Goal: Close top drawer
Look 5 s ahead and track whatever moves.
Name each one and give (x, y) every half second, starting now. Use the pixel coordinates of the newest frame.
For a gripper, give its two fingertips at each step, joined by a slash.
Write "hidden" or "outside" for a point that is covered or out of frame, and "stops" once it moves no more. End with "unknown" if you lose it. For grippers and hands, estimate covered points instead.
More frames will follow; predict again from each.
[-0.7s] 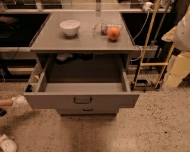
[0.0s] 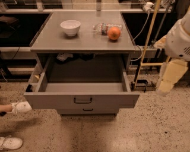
grey drawer with black handle: (82, 81) (82, 81) (82, 81) (82, 81) (83, 79) (83, 75) (83, 70) (83, 70) (84, 69) (84, 67) (84, 67)
robot gripper: (161, 94)/(154, 46) (146, 111)/(140, 68) (130, 127)/(126, 91) (117, 135)/(117, 103) (109, 123)/(117, 95) (102, 114)/(114, 89) (92, 105)/(105, 82) (92, 101)/(105, 78) (89, 93)/(102, 72) (84, 85)/(98, 65) (83, 85)/(97, 64)

